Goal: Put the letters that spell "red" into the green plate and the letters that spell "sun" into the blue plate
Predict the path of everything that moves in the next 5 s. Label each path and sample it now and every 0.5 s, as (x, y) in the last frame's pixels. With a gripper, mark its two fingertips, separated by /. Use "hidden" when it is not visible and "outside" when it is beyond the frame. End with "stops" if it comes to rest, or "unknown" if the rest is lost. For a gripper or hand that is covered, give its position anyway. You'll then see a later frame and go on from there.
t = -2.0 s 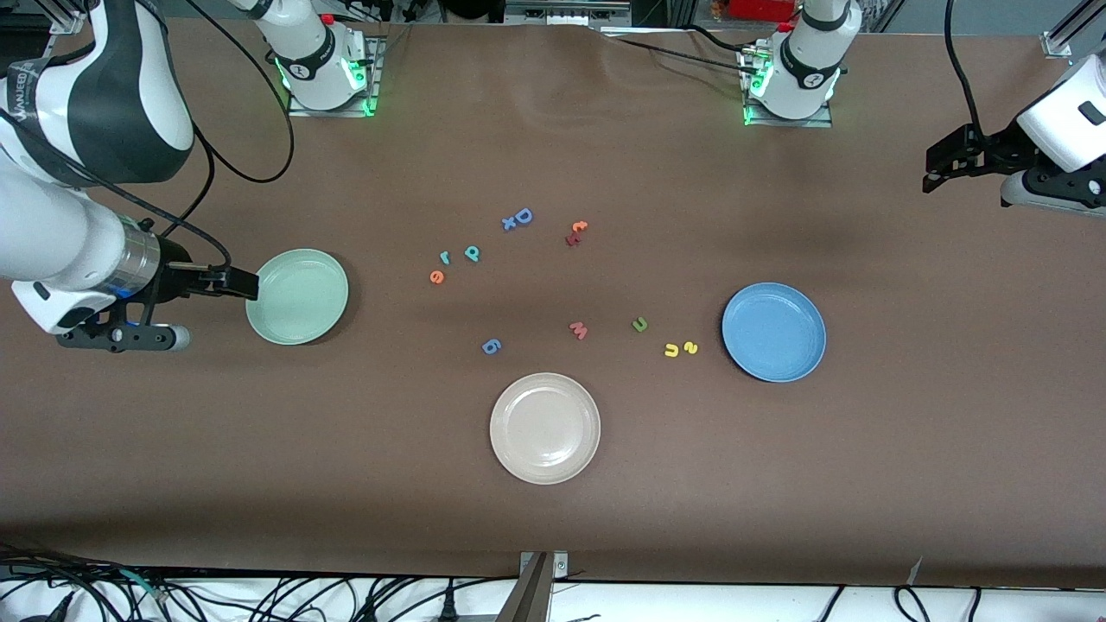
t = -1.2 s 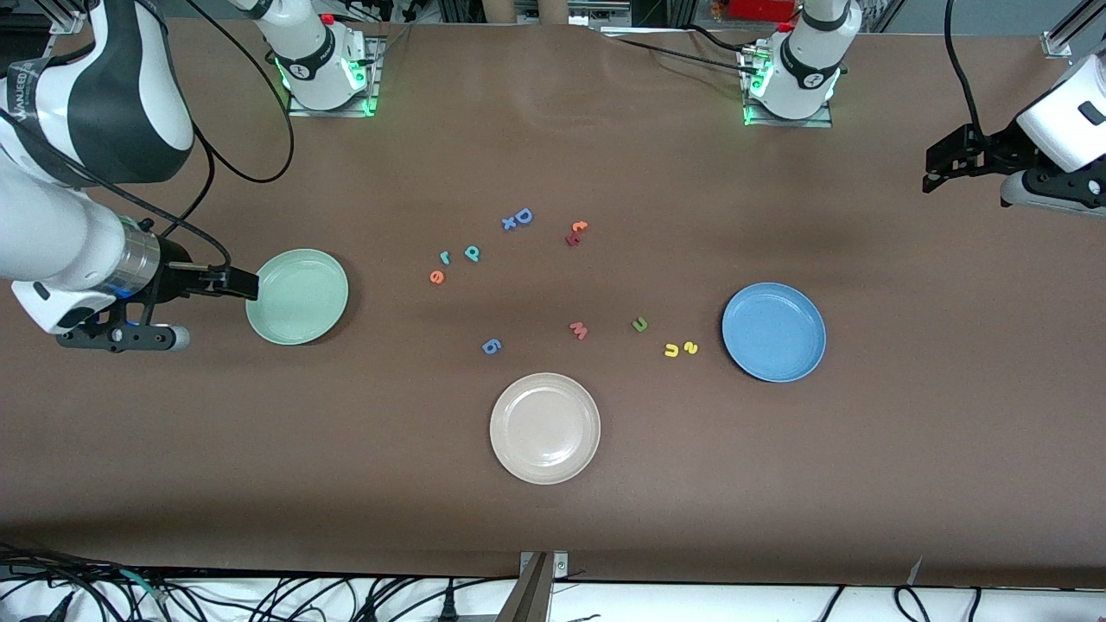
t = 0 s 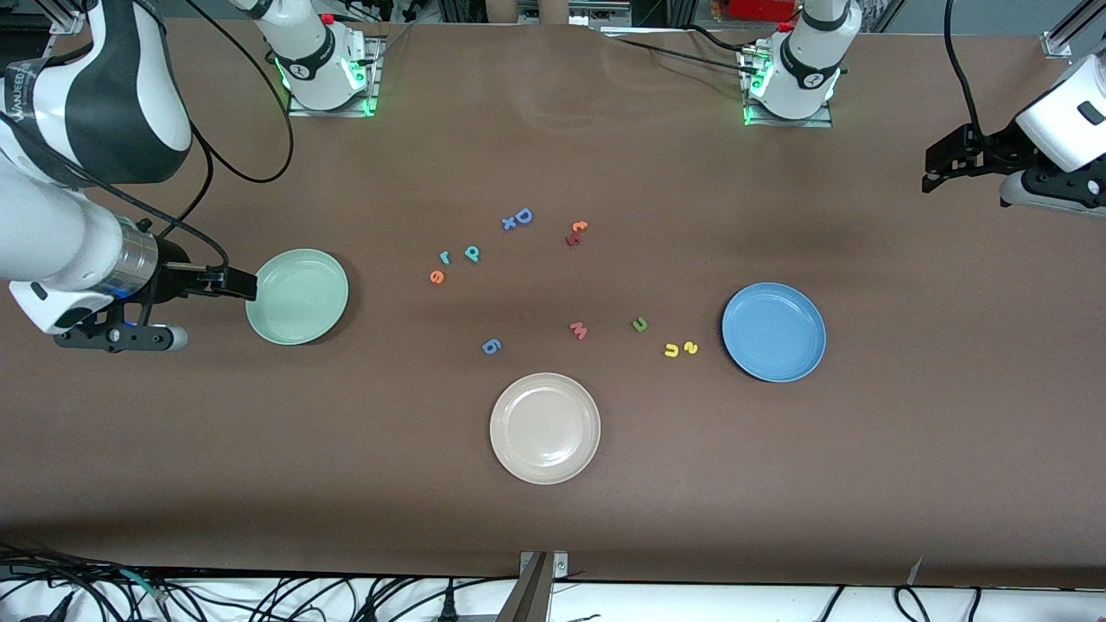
robot's left gripper: (926, 186)/(997, 199) (926, 186)/(997, 199) (926, 186)/(997, 199) (926, 186)/(997, 199) (925, 186)/(997, 199) (925, 186)/(997, 199) (925, 186)/(997, 199) (925, 186)/(997, 199) (925, 186)/(997, 199) (927, 187)/(997, 200) (909, 195)/(976, 209)

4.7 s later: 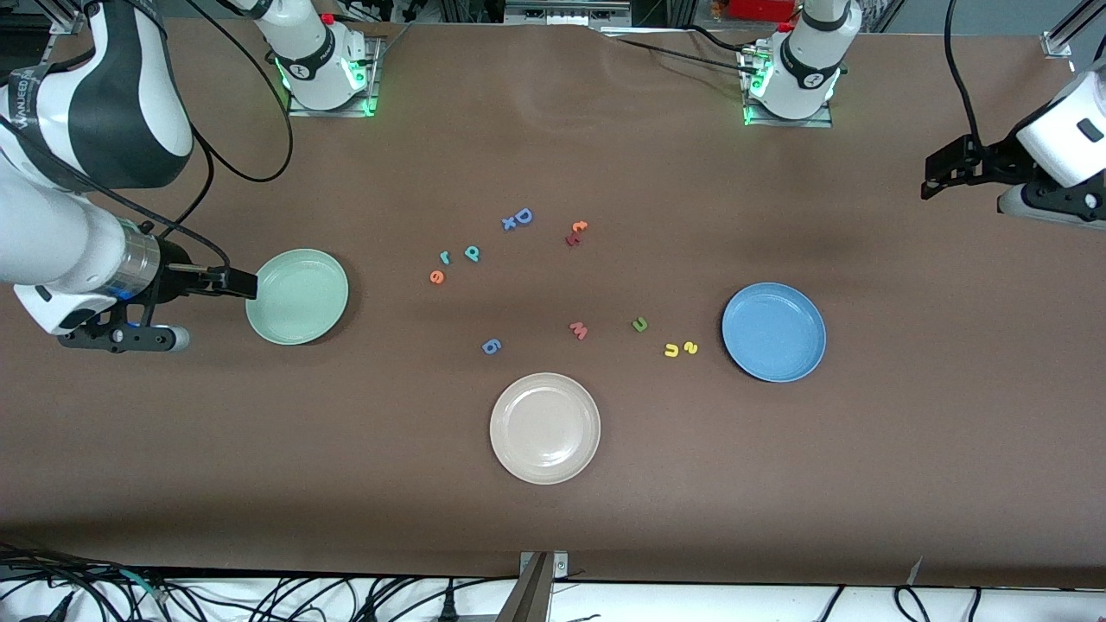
robot's left gripper: (925, 193)/(994, 206) (883, 194)/(948, 211) (799, 240)/(856, 264) (707, 302)/(754, 328) (672, 321)/(712, 344) (668, 319)/(705, 344) (669, 327)/(702, 353) (676, 340)/(693, 353) (685, 348)/(696, 356) (702, 343)/(713, 351) (760, 324)/(772, 331)
robot's right gripper: (192, 291)/(253, 294) (192, 289)/(253, 292) (193, 287)/(254, 290) (195, 286)/(256, 290) (259, 276)/(318, 284) (354, 289)/(406, 297) (393, 286)/(437, 291) (410, 286)/(451, 290) (420, 279)/(459, 283) (429, 280)/(451, 283) (433, 280)/(446, 281)

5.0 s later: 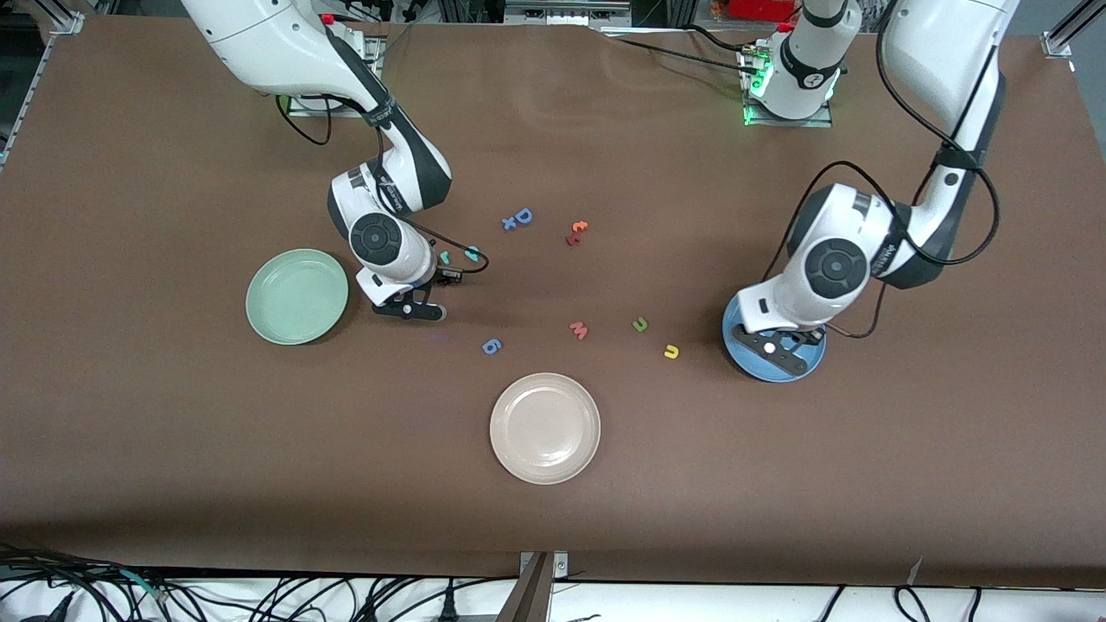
robot's left gripper: (764, 323)/(776, 331) (796, 321)/(809, 328) (782, 317)/(819, 340) (739, 318)/(778, 346) (674, 319)/(712, 349) (657, 336)/(692, 366) (651, 333)/(684, 362) (657, 340)/(680, 361) (673, 349)/(683, 357) (703, 342)/(715, 351) (748, 324)/(760, 331)
robot's right gripper: (432, 279)/(445, 281) (392, 279)/(406, 281) (282, 295)/(296, 297) (270, 297)/(283, 299) (260, 301)/(292, 306) (318, 280)/(365, 291) (409, 254)/(449, 273) (422, 249)/(460, 268) stops

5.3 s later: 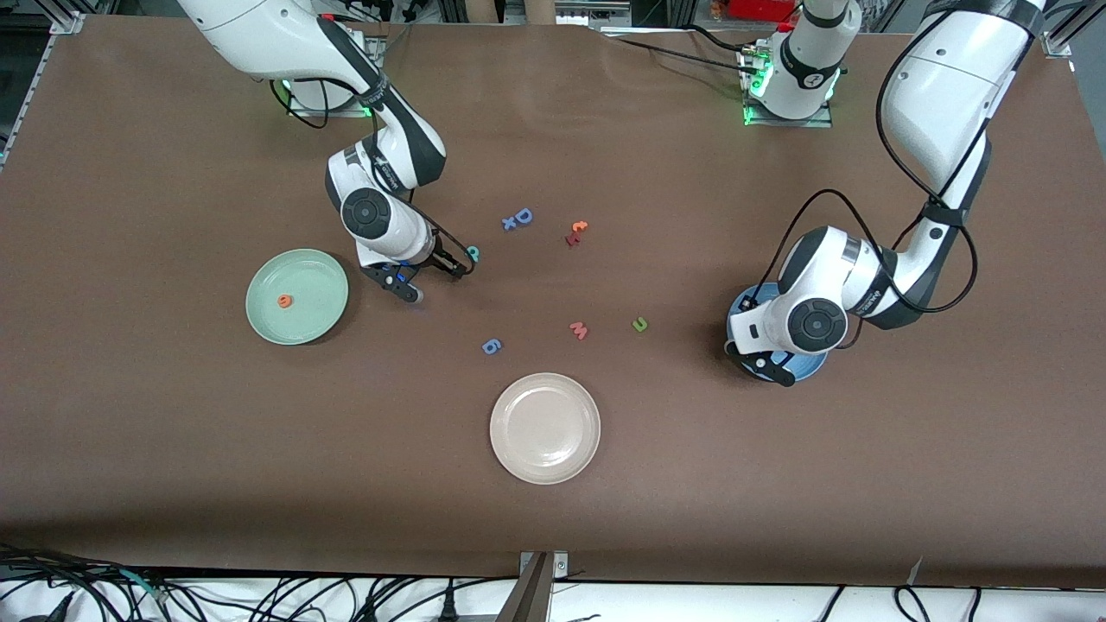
robot's left gripper: (759, 314)/(772, 321) (757, 306)/(775, 316) (733, 307)/(774, 332) (667, 297)/(707, 322) (624, 320)/(664, 341) (607, 306)/(647, 324) (619, 313)/(649, 326) (629, 314)/(643, 319) (666, 318)/(681, 323) (740, 331)/(754, 338) (752, 335)/(765, 344)
robot's right gripper: (429, 251)/(458, 269) (433, 254)/(456, 268) (440, 259)/(451, 266) (442, 260)/(449, 265) (442, 260)/(449, 265) (462, 251)/(469, 257) (455, 239)/(484, 259) (455, 241)/(485, 261) (455, 246)/(481, 262) stops

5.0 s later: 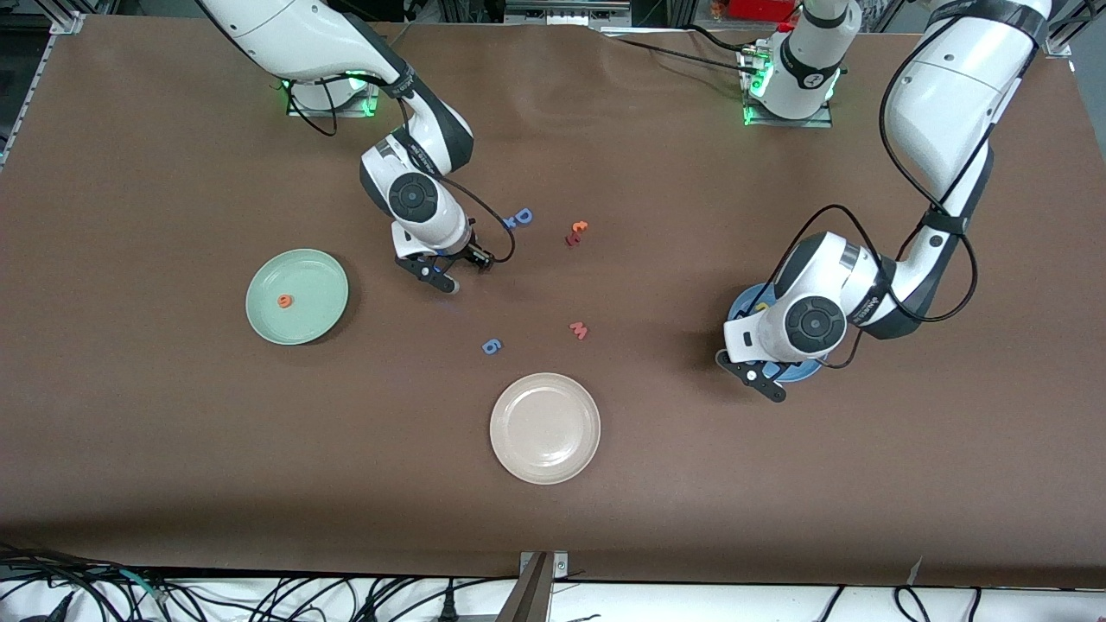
robot's left gripper: (751, 336)/(764, 344) (748, 334)/(772, 350) (756, 326)/(800, 354) (787, 298)/(841, 325) (833, 255)/(900, 282) (895, 221)/(968, 240) (890, 208)/(959, 214) stops
robot's right gripper: (460, 249)/(484, 262) (467, 253)/(482, 261) (467, 253)/(481, 261) (417, 258)/(433, 266) (291, 293)/(308, 297) (291, 293)/(311, 298) (274, 292)/(319, 302) (365, 257)/(407, 277) (442, 237)/(475, 262) (451, 230)/(480, 255) (456, 232)/(479, 252)

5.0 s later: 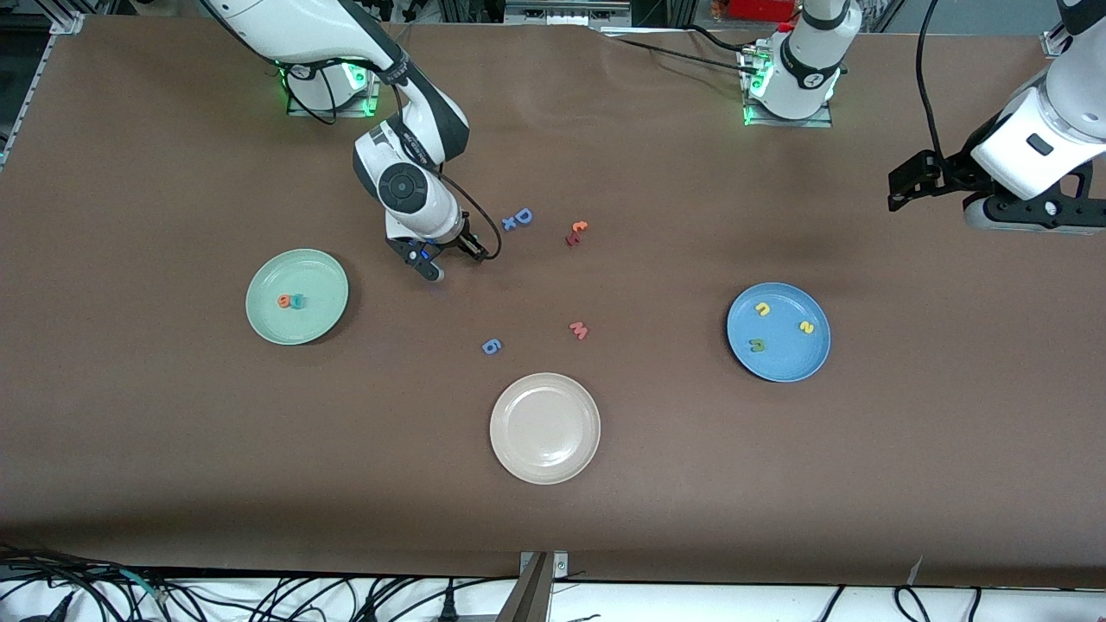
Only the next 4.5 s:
robot's right gripper: (456, 232)/(479, 252) (462, 229)/(485, 248) (470, 236)/(483, 247) (474, 239)/(480, 245) (456, 241)/(463, 246) (356, 272)/(364, 276) (306, 293)/(315, 296) (288, 293)/(327, 304) (237, 283)/(291, 297) (201, 260)/(263, 270)

